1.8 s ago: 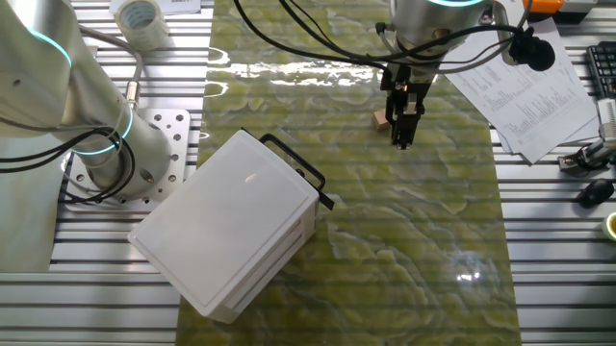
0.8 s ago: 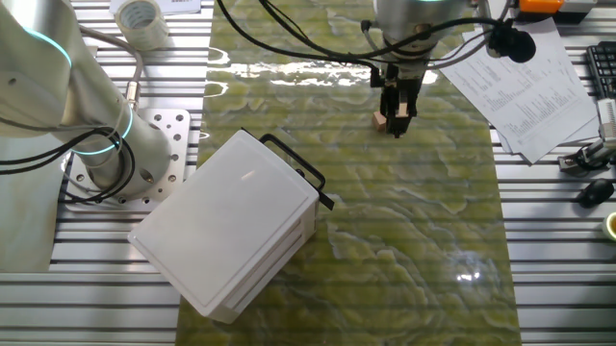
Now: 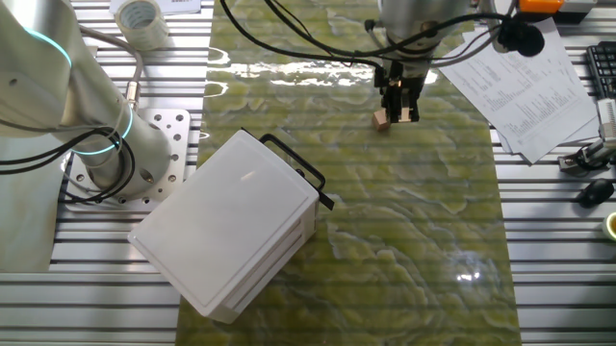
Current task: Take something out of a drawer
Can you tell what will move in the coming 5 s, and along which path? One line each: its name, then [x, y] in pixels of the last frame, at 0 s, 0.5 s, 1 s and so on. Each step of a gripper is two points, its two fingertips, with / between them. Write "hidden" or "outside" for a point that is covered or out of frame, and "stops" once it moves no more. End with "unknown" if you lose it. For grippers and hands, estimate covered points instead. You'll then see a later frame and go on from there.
gripper: [391, 117]/[391, 117] [391, 117]/[391, 117] [391, 117]/[391, 117] [391, 116]/[391, 116] [389, 115]/[389, 115] [388, 112]/[388, 112] [387, 111]/[387, 111] [384, 109]/[384, 109] stops

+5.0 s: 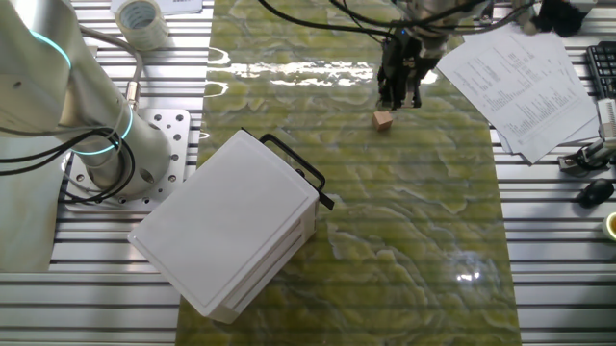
gripper: [381, 106]/[381, 106] [371, 103]/[371, 103] [369, 105]/[369, 105] [360, 108]/[362, 116] [358, 108]/[362, 116] [359, 112]/[360, 113] [352, 111]/[362, 115] [351, 111]/[363, 112] [351, 110]/[361, 109] [350, 110]/[359, 107] [348, 113]/[354, 111]

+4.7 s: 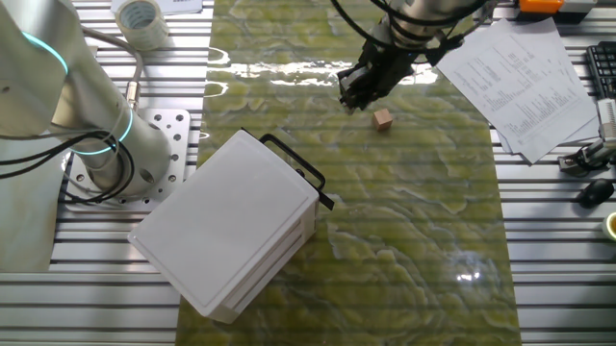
gripper: [349, 110]/[358, 107] [352, 110]/[352, 110] [349, 110]/[357, 109] [348, 110]/[357, 108] [349, 109]/[357, 108] [345, 110]/[356, 109] [349, 107]/[364, 102] [362, 91]/[374, 84] [359, 94]/[371, 85] [362, 92]/[375, 83] [352, 110]/[364, 99]

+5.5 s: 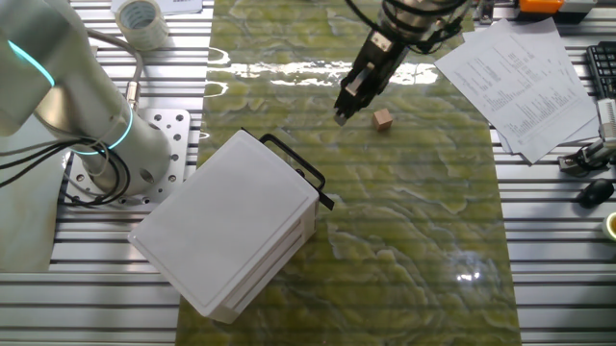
gripper: [342, 120]/[354, 109] [345, 119]/[352, 113] [347, 121]/[356, 113] [327, 153]/[344, 134] [320, 161]/[337, 141] [322, 159]/[340, 142] [318, 163]/[336, 144] [312, 169]/[331, 151] [314, 167]/[334, 150] [316, 167]/[335, 150] [314, 174]/[333, 156]

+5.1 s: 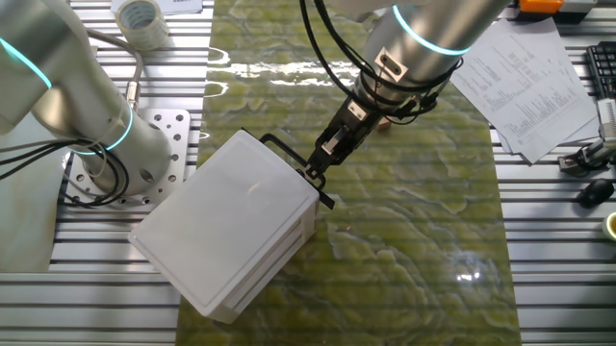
white drawer with black handle: [235, 218] [238, 215] [240, 212] [243, 209] [245, 206] [248, 203] stops
gripper: [314, 173]/[333, 156] [317, 170]/[330, 159] [319, 165]/[332, 154] [321, 161]/[334, 150] [324, 155]/[337, 144] [326, 149]/[339, 139] [327, 145]/[342, 134] [325, 149]/[339, 139] stops

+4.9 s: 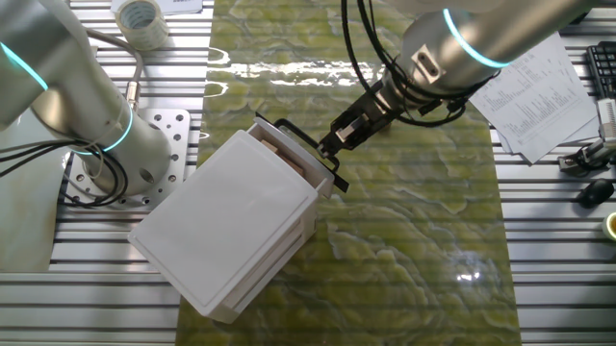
gripper: [324, 152]/[338, 141] [323, 151]/[339, 141] [325, 151]/[341, 141] [325, 147]/[342, 136] [321, 148]/[338, 136] [313, 161]/[329, 147] [318, 158]/[334, 145] [315, 163]/[332, 149] [319, 160]/[336, 145] [313, 169]/[337, 146] [312, 167]/[336, 144]

